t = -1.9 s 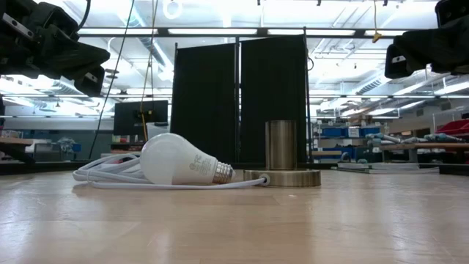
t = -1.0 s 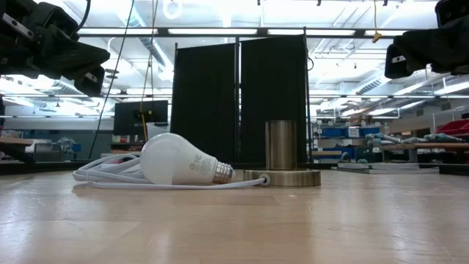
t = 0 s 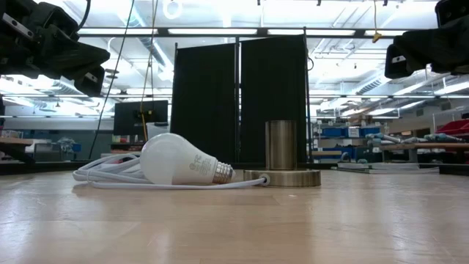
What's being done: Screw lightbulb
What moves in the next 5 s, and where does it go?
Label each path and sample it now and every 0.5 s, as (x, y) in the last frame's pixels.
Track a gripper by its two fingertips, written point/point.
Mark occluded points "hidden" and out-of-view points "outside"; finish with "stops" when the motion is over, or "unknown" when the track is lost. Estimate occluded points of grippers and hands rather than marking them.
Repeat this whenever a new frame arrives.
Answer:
robot's left gripper: (106, 56)/(104, 54) (106, 56)/(104, 54) (106, 56)/(104, 54) (106, 56)/(104, 54) (107, 44)/(105, 42) (106, 16)/(104, 13) (106, 16)/(104, 13) (96, 16)/(93, 13) (96, 17)/(94, 14) (114, 33)/(112, 31) (131, 40)/(127, 36)
robot's right gripper: (404, 36)/(395, 40) (404, 36)/(395, 39) (404, 36)/(395, 39) (404, 36)/(395, 39) (404, 35)/(395, 39) (404, 28)/(395, 32) (386, 9)/(380, 14) (363, 21)/(359, 27) (319, 19)/(316, 24) (244, 20)/(242, 27) (205, 54)/(204, 67)

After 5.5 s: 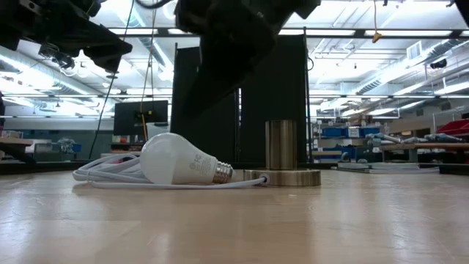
white light bulb: (183, 161) (180, 161) (178, 160) (171, 160) (172, 150) (206, 104) (239, 59) (256, 45) (263, 52) (269, 61) (267, 76)
robot's left gripper: (129, 49)/(116, 39) (127, 60)/(112, 50) (129, 62)/(114, 53) (129, 63)/(114, 54) (128, 64)/(114, 55) (154, 26)/(144, 16) (196, 20)/(191, 10) (226, 37)/(225, 26) (239, 38)/(238, 26) (240, 41)/(239, 29) (248, 55)/(247, 45)
robot's right gripper: (185, 111)/(185, 116) (190, 141)/(189, 140) (196, 165)/(191, 157) (199, 176)/(194, 168) (192, 158)/(190, 153) (207, 56)/(210, 60) (249, 41)/(254, 46) (265, 68)/(271, 75) (271, 74)/(276, 80) (271, 74)/(276, 80) (260, 100)/(267, 103)

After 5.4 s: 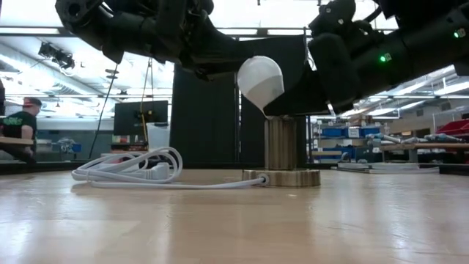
white light bulb: (265, 89) (273, 89) (275, 90) (276, 92) (276, 93) (272, 93) (270, 94) (270, 94) (269, 91) (270, 85) (276, 78)
brass lamp base with white cord: (281, 157) (289, 157) (290, 157) (292, 157) (293, 157) (288, 157) stops
robot's left gripper: (254, 66)/(253, 56) (254, 65)/(253, 55) (250, 59)/(249, 50) (246, 73)/(245, 66) (246, 72)/(246, 65) (247, 70)/(245, 62) (247, 69)/(246, 62) (243, 67)/(241, 61) (238, 77)/(235, 71) (236, 81)/(232, 75) (237, 81)/(233, 75)
robot's right gripper: (265, 110)/(272, 112) (272, 109)/(278, 112) (273, 111)/(279, 113) (275, 113)/(280, 115) (274, 118)/(280, 121) (270, 120)/(277, 121) (267, 113)/(273, 114) (266, 111)/(274, 113) (259, 100)/(270, 106) (258, 97)/(267, 100) (270, 90)/(279, 95)

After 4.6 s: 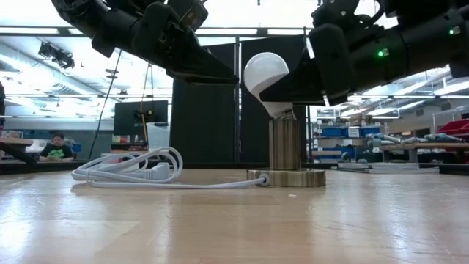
white light bulb: (270, 84) (278, 77) (285, 70) (283, 76) (281, 93) (275, 94) (278, 89) (281, 84) (285, 83) (274, 90) (267, 94)
robot's right gripper: (261, 96)/(269, 99) (270, 85)/(279, 91) (273, 75)/(280, 83) (269, 80)/(274, 89) (273, 107)/(277, 113) (273, 111)/(277, 116) (276, 108)/(279, 112) (278, 96)/(281, 101) (287, 94)/(290, 97) (285, 102)/(290, 107) (286, 105)/(289, 110)

